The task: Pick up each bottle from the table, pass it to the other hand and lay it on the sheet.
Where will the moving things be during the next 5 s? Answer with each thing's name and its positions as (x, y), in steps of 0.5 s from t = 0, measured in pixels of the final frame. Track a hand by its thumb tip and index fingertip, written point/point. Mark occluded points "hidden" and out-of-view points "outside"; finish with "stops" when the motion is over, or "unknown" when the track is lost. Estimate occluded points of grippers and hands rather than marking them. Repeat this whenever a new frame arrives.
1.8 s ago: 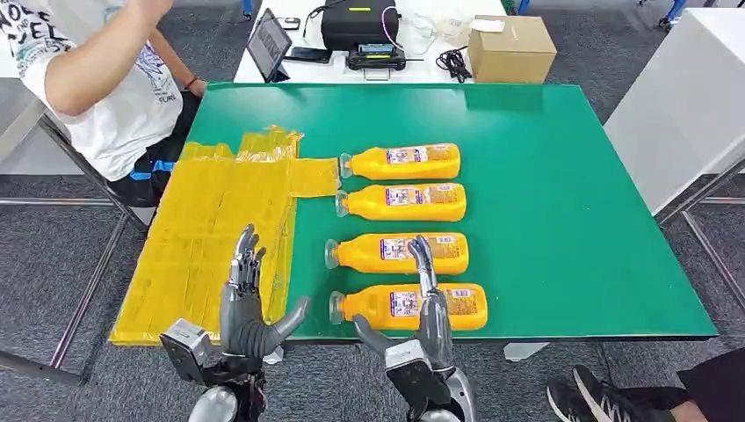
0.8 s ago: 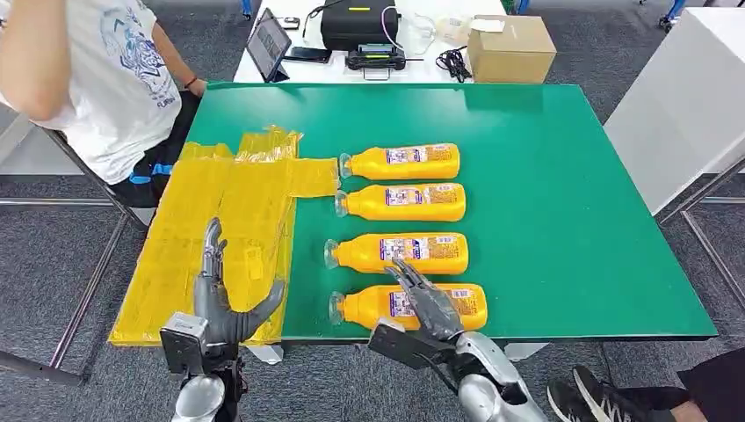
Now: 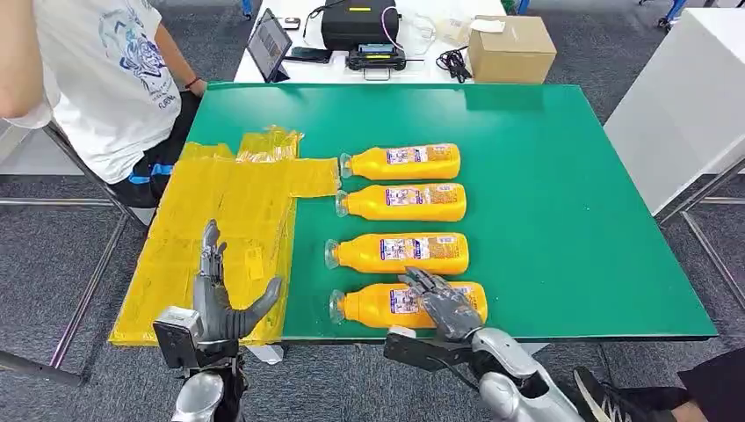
orange juice bottle: (411, 307) (418, 307) (417, 303) (386, 286) (375, 260) (400, 231) (382, 248) (344, 269) (305, 279) (285, 287) (279, 289)
left robot hand: (277, 277)/(212, 220) (278, 279)/(216, 224) (280, 281)/(221, 228) (283, 283)/(227, 229) (286, 284)/(232, 230) (290, 286)/(238, 229) (319, 303)/(281, 237) (325, 316)/(293, 253) (333, 316)/(311, 250) (335, 310)/(311, 247) (307, 300)/(283, 237)
right robot hand: (402, 328)/(402, 273) (412, 328)/(414, 273) (417, 325)/(421, 271) (400, 315)/(405, 258) (392, 295)/(404, 238) (405, 270)/(432, 216) (392, 288)/(415, 233) (357, 305)/(373, 253) (334, 322)/(335, 259) (324, 333)/(317, 267) (305, 328)/(305, 268)
person's right hand: outside outside outside outside (144, 41)/(156, 46) (128, 28)/(143, 29) outside (130, 14)/(147, 11) (143, 41)/(154, 44) (148, 51)/(157, 56) (149, 52)/(158, 57)

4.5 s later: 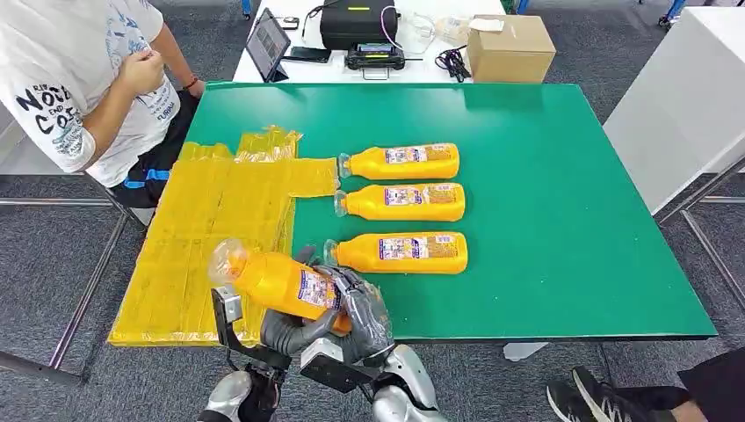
orange juice bottle: (285, 287) (279, 289) (279, 290) (282, 292) (282, 288) (248, 259) (196, 206) (192, 224) (212, 248) (219, 250) (224, 250)
left robot hand: (335, 310)/(311, 247) (307, 300)/(283, 237) (300, 297)/(278, 235) (304, 297)/(283, 247) (306, 291)/(284, 249) (280, 258)/(237, 227) (228, 237)/(200, 171) (219, 248)/(223, 198) (237, 273)/(244, 224) (247, 277)/(250, 221) (266, 277)/(262, 218)
right robot hand: (324, 333)/(317, 267) (305, 328)/(305, 268) (303, 326)/(306, 270) (304, 327)/(298, 266) (302, 332)/(308, 256) (327, 324)/(349, 231) (411, 289)/(412, 191) (423, 280)/(436, 181) (420, 277)/(424, 181) stops
person's right hand: (148, 51)/(157, 56) (149, 52)/(158, 57) (149, 52)/(158, 57) (149, 53)/(158, 58) (149, 54)/(158, 58) (149, 54)/(158, 58) (150, 54)/(160, 58) (143, 59)/(153, 64) (140, 65)/(150, 71) (148, 81)/(155, 88) (164, 171)/(173, 184)

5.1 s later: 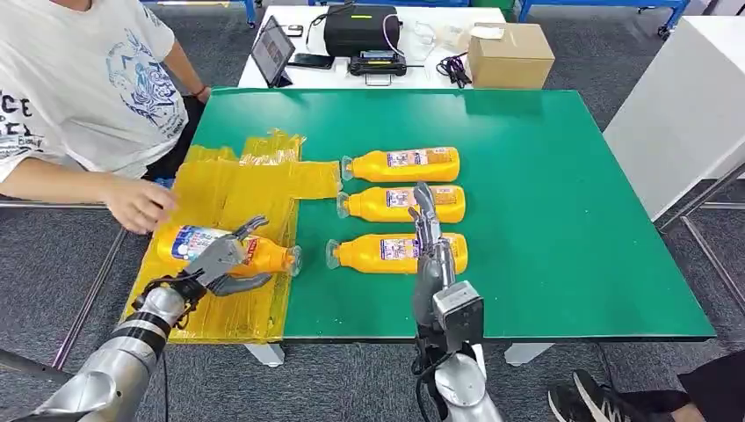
orange juice bottle: (225, 251) (227, 209) (229, 168) (231, 135) stops
orange juice bottle: (399, 253) (399, 253) (399, 253) (400, 254) (403, 261) (406, 268) (425, 253) (431, 246) stops
left robot hand: (270, 276)/(265, 218) (238, 261)/(201, 210) (207, 245)/(137, 201) (185, 235)/(91, 197) (202, 247)/(116, 207) (219, 259)/(141, 217) (234, 264)/(162, 221) (239, 266)/(170, 222) (245, 269)/(179, 223) (251, 268)/(187, 221) (257, 267)/(196, 220)
right robot hand: (419, 270)/(421, 183) (407, 275)/(428, 193) (396, 280)/(435, 204) (389, 284)/(439, 215) (400, 290)/(434, 229) (412, 296)/(428, 243) (422, 277)/(438, 229) (424, 270)/(440, 219) (436, 266)/(445, 209) (451, 263)/(457, 199) (459, 261)/(462, 197)
person's right hand: (168, 192)/(177, 206) (227, 204)/(238, 221) (287, 216)/(299, 235) (319, 215)/(334, 233) (244, 157)/(262, 170) (169, 100)/(190, 106) (101, 21)/(123, 20) outside outside outside outside

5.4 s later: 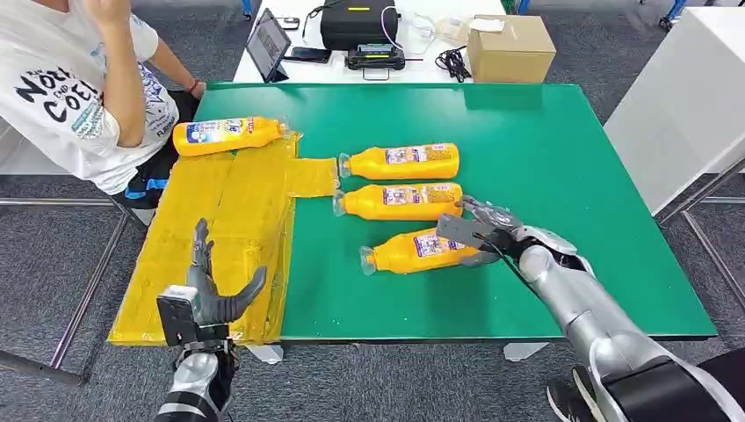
orange juice bottle: (433, 248) (433, 254) (433, 254) (431, 258) (429, 262) (421, 263) (394, 252) (396, 209) (394, 233) (376, 270) (313, 292)
orange juice bottle: (400, 202) (380, 200) (376, 200) (376, 200) (376, 200) (373, 200) (375, 200) (376, 200) (376, 200) (376, 200) (385, 216)
left robot hand: (262, 268)/(203, 219) (266, 262)/(206, 214) (268, 262)/(209, 215) (271, 262)/(212, 216) (275, 261)/(216, 216) (278, 262)/(220, 217) (274, 266)/(217, 221) (267, 273)/(208, 229) (289, 292)/(244, 234) (315, 312)/(284, 242) (330, 324)/(298, 252)
right robot hand: (462, 261)/(461, 199) (452, 275)/(442, 216) (478, 269)/(453, 218) (478, 276)/(453, 224) (470, 287)/(449, 231) (458, 291)/(437, 235) (425, 286)/(416, 232) (412, 256)/(425, 196) (402, 279)/(425, 223) (383, 316)/(408, 263) (337, 340)/(348, 283)
person's right hand: outside (85, 2)/(114, 0) (86, 1)/(110, 0) (86, 1)/(109, 0) (85, 1)/(107, 0) (81, 3)/(103, 2) (76, 2)/(99, 0) (98, 35)/(124, 26) (110, 46)/(133, 40) (161, 78)/(176, 80) (343, 213)/(341, 232)

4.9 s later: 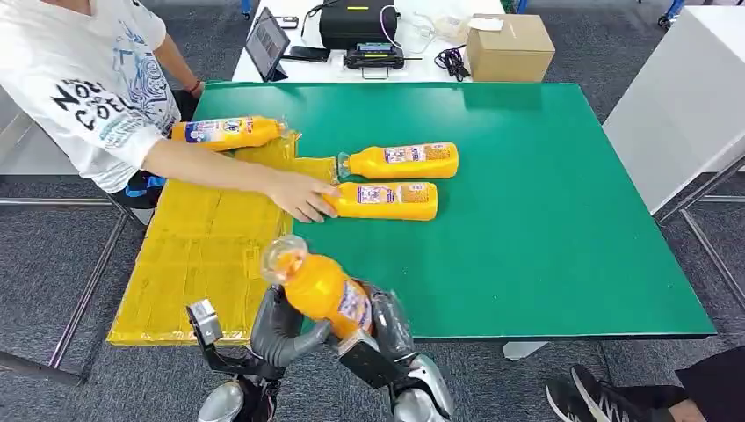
orange juice bottle: (321, 289) (303, 295) (293, 300) (287, 302) (278, 287) (246, 243) (223, 223) (222, 234) (231, 254) stops
orange juice bottle: (376, 200) (403, 257) (409, 273) stops
left robot hand: (328, 323)/(286, 262) (330, 323)/(309, 242) (321, 322)/(306, 250) (315, 319)/(305, 262) (305, 299)/(291, 253) (270, 259)/(250, 209) (246, 248)/(238, 191) (248, 262)/(250, 208) (258, 281)/(263, 234) (251, 271)/(257, 228) (243, 262)/(251, 221)
right robot hand: (343, 340)/(356, 282) (328, 340)/(339, 286) (320, 339)/(330, 289) (314, 339)/(322, 281) (311, 332)/(324, 257) (368, 303)/(368, 210) (418, 284)/(416, 182) (426, 278)/(430, 177) (427, 274)/(431, 176) (414, 270)/(419, 182) (401, 266)/(407, 189)
person's right hand: (339, 192)/(336, 213) (352, 248)/(356, 269) (255, 148)/(272, 161) (144, 64)/(168, 65) (99, 44)/(119, 44) (105, 38)/(119, 42) (110, 42)/(124, 46) (114, 44)/(127, 48) (118, 47)/(130, 50) (143, 105)/(150, 112) (168, 163)/(169, 174)

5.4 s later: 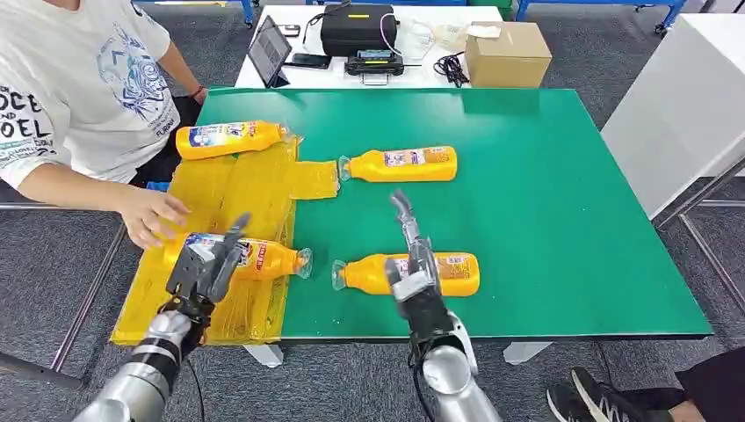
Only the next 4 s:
orange juice bottle: (235, 258) (224, 214) (224, 171) (227, 158) stops
orange juice bottle: (409, 273) (411, 272) (414, 272) (422, 273) (420, 273) (406, 259) (423, 220) (395, 237) (367, 253)
orange juice bottle: (400, 164) (401, 162) (402, 162) (402, 162) (402, 163) (404, 178) (404, 224) (403, 247) (402, 270)
left robot hand: (236, 254)/(247, 216) (210, 235)/(137, 187) (209, 232)/(117, 179) (232, 233)/(148, 181) (259, 241)/(187, 185) (270, 256)/(207, 198) (276, 274)/(223, 217) (284, 295)/(254, 230) (292, 316)/(286, 242)
right robot hand: (390, 262)/(398, 194) (411, 284)/(416, 228) (438, 295)/(445, 242) (457, 304)/(461, 254) (455, 309)/(463, 264) (435, 314)/(452, 264) (438, 304)/(473, 237) (415, 316)/(445, 248) (392, 328)/(417, 259)
person's right hand: (189, 210)/(184, 224) (190, 187)/(186, 206) (182, 147)/(188, 165) (193, 128)/(203, 143) (340, 145)/(351, 153) (387, 169)/(385, 186) (360, 198)/(360, 215) (243, 142)/(254, 150) (126, 87)/(147, 85)

